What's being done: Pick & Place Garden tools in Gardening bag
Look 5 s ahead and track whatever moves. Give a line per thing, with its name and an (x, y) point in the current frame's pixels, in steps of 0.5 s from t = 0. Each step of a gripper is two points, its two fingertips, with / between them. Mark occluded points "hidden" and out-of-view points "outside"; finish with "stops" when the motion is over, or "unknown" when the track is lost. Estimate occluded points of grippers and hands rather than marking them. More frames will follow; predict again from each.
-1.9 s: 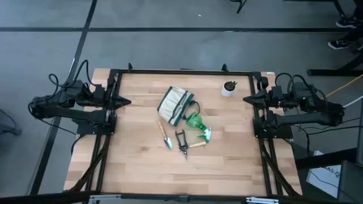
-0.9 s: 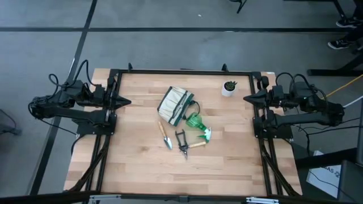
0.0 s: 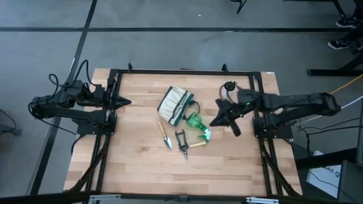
robot's right gripper: (209, 127)/(209, 127) (206, 148)/(206, 148) (199, 153)/(198, 150) (207, 155)/(204, 150) (202, 139)/(200, 132) (200, 140)/(198, 133) (200, 140)/(199, 134) (189, 140)/(188, 133) (183, 118)/(183, 111) (184, 101)/(185, 95) (184, 101)/(184, 95)

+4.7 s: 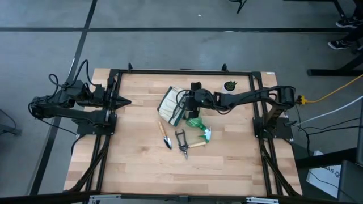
green and cream gardening bag: (176, 106) (176, 106) (176, 106) (176, 106) (176, 106) (175, 106) (176, 105) (185, 109) (196, 114) (202, 116) (202, 114)
green spray bottle: (199, 126) (201, 133) (202, 139) stops
robot's right gripper: (183, 102)/(183, 95) (185, 101)/(185, 95) (184, 98)/(184, 92) (185, 99)/(184, 93) (184, 101)/(183, 94) (182, 99)/(182, 93) (182, 97)/(182, 97) (186, 100)/(186, 99) (200, 102)/(200, 102) (212, 105)/(212, 105) (216, 100)/(216, 100)

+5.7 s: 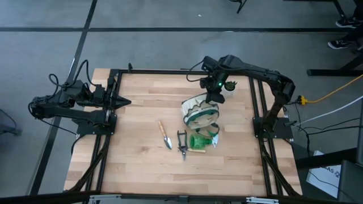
green and cream gardening bag: (201, 112) (186, 112) (175, 126) (175, 133) (175, 129) (173, 110) (171, 102) (170, 99) (168, 102) (168, 108) (168, 113)
robot's left gripper: (132, 102)/(132, 102) (132, 102)/(132, 102) (132, 102)/(132, 102) (132, 101)/(132, 101) (142, 104)/(142, 106) (156, 105)/(157, 112) (155, 106)/(157, 114) (153, 101)/(156, 109) (153, 101)/(156, 108) (152, 101)/(154, 105) (154, 107)/(154, 107)
robot's right gripper: (207, 103)/(207, 103) (192, 105)/(192, 105) (183, 119)/(183, 119) (185, 129)/(185, 129) (179, 122)/(179, 122) (181, 104)/(181, 104) (180, 95)/(180, 95) (178, 93)/(178, 93) (176, 97)/(176, 97) (174, 103)/(174, 103) (174, 104)/(174, 103)

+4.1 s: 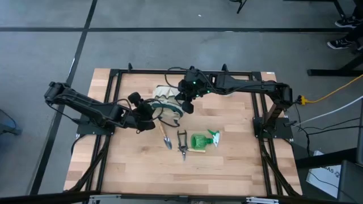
green and cream gardening bag: (168, 103) (168, 109) (166, 115) (158, 120) (151, 119) (151, 112) (155, 110) (157, 106) (159, 103) stops
wooden-handled trowel: (166, 135) (166, 135) (166, 135) (164, 136) (159, 140) stops
robot's left gripper: (152, 101)/(155, 108) (152, 101)/(154, 104) (154, 107)/(154, 107) (145, 104)/(145, 104) (143, 103)/(143, 103) (144, 94)/(144, 94) (146, 96)/(148, 97) (148, 85)/(151, 89) (149, 92)/(151, 96) (151, 117)/(152, 121) (151, 144)/(152, 148)
robot's right gripper: (176, 99)/(176, 99) (174, 104)/(174, 104) (174, 103)/(175, 102) (175, 103)/(175, 99) (188, 119)/(186, 113) (188, 122)/(185, 116) (188, 122)/(185, 116) (190, 122)/(187, 117) (201, 126)/(199, 120) (209, 134)/(207, 128) (210, 142)/(208, 136)

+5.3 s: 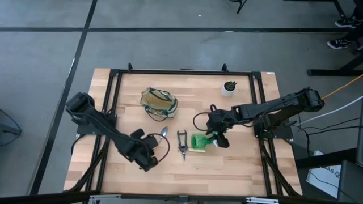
wooden-handled trowel: (159, 140) (159, 140) (159, 140) (159, 140) (160, 140) (161, 141) (161, 142) (158, 135) (163, 124) (160, 112) (153, 97)
robot's left gripper: (151, 145)/(153, 149) (152, 143)/(156, 147) (153, 144)/(158, 149) (152, 145)/(156, 150) (153, 146)/(157, 151) (155, 147)/(156, 149) (151, 147)/(152, 149) (149, 138)/(150, 140) (153, 130)/(154, 133) (149, 111)/(150, 113) (142, 103)/(143, 105)
robot's right gripper: (208, 140)/(206, 135) (205, 140)/(204, 134) (205, 140)/(203, 134) (202, 134)/(201, 128) stops

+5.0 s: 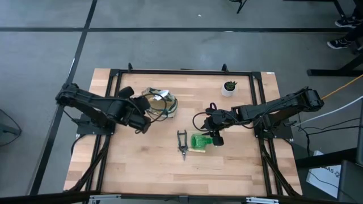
robot's left gripper: (142, 103)/(143, 105) (140, 101)/(141, 103) (139, 99)/(140, 101) (140, 97)/(140, 100) (140, 95)/(140, 100) (139, 97)/(140, 101) (143, 103)/(144, 106) (153, 123)/(152, 127) (162, 138)/(161, 141) (167, 144)/(167, 147) (175, 150)/(174, 153)

